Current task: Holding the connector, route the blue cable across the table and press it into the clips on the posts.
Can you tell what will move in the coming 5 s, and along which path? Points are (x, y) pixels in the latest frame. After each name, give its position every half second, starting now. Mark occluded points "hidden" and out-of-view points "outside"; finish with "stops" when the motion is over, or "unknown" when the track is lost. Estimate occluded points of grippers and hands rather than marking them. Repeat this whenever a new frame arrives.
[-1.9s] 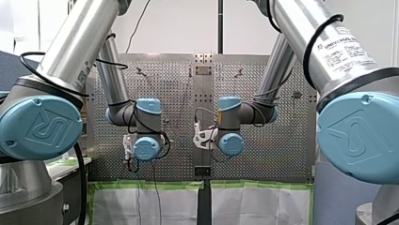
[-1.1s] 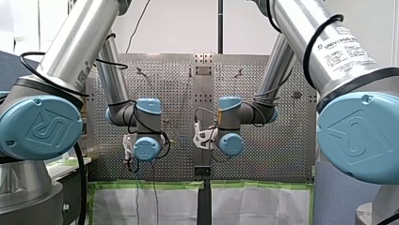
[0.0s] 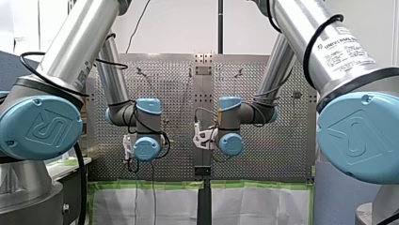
blue cable with connector: (148, 191) (150, 191) (148, 191) (149, 191) (148, 191) (149, 191) (149, 191) (147, 191) (146, 191) (142, 190) (140, 189)
robot's left gripper: (162, 136) (162, 136) (162, 136) (162, 136) (162, 136) (162, 136) (162, 136) (163, 136) (162, 136) (156, 141) (153, 142)
robot's right gripper: (213, 134) (213, 134) (213, 134) (213, 134) (213, 134) (213, 134) (213, 134) (212, 150) (213, 160) (213, 160) (211, 154)

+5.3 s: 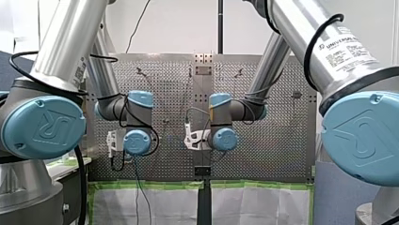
blue cable with connector: (139, 188) (132, 181) (130, 170) (127, 160) (123, 156) (127, 157) (126, 157) (124, 156) (122, 157) (119, 159) (117, 162)
robot's left gripper: (148, 136) (136, 119) (136, 96) (126, 76) (128, 72) (127, 71) (128, 71) (127, 71) (124, 71) (124, 75) (126, 76)
robot's right gripper: (203, 140) (193, 109) (187, 86) (181, 79) (175, 75) (172, 76) (170, 76) (166, 74) (164, 73) (167, 72) (170, 69)

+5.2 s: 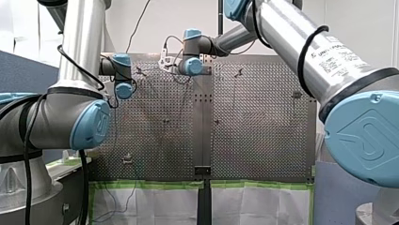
blue cable with connector: (117, 163) (120, 164) (122, 162) (124, 159) (126, 156) (129, 156) (129, 155) (129, 156) (131, 157) (129, 158) (126, 159)
robot's left gripper: (126, 77) (122, 83) (123, 83) (126, 81) (127, 74) (133, 70) (146, 67) (150, 69) (151, 72) (151, 72) (149, 79)
robot's right gripper: (170, 69) (169, 70) (173, 73) (173, 73) (174, 74) (174, 74) (176, 74) (176, 75) (176, 75) (176, 75) (175, 80)

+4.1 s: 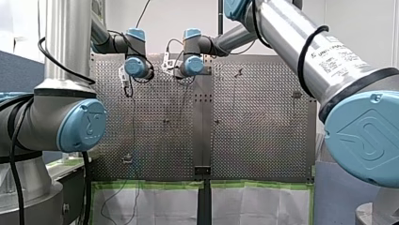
blue cable with connector: (132, 157) (128, 158) (125, 159) (122, 160) (119, 157) (119, 152) (119, 150) (118, 148) (117, 145) stops
robot's left gripper: (151, 72) (150, 73) (149, 81) (147, 101) (147, 112) (148, 123) (152, 123) (153, 123) (153, 120) stops
robot's right gripper: (176, 75) (176, 75) (175, 83) (178, 100) (180, 115) (181, 119) (184, 121) (188, 119) (194, 118) (197, 118) (199, 118)

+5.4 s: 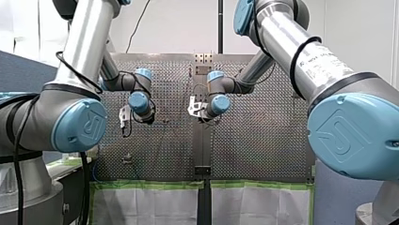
blue cable with connector: (117, 142) (119, 137) (121, 132) (122, 127) (123, 127) (124, 126) (124, 126) (126, 124) (128, 121) (132, 117) (136, 114)
robot's left gripper: (151, 118) (152, 122) (165, 117) (181, 117) (180, 116) (181, 123) (180, 124) (178, 123) (177, 105) (177, 90) (176, 73)
robot's right gripper: (201, 119) (201, 119) (203, 120) (204, 120) (204, 120) (205, 120) (205, 120) (205, 119) (205, 105) (208, 89) (210, 68)

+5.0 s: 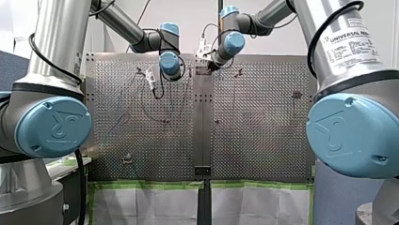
blue cable with connector: (136, 114) (136, 113) (138, 112) (141, 111) (142, 110) (142, 110) (143, 110) stops
robot's left gripper: (176, 73) (177, 75) (178, 73) (178, 79) (176, 79) (178, 81) (179, 75) (181, 75) (187, 65) (201, 65) (203, 63)
robot's right gripper: (210, 68) (210, 70) (213, 71) (217, 73) (221, 73) (222, 73) (222, 72) (223, 71) stops

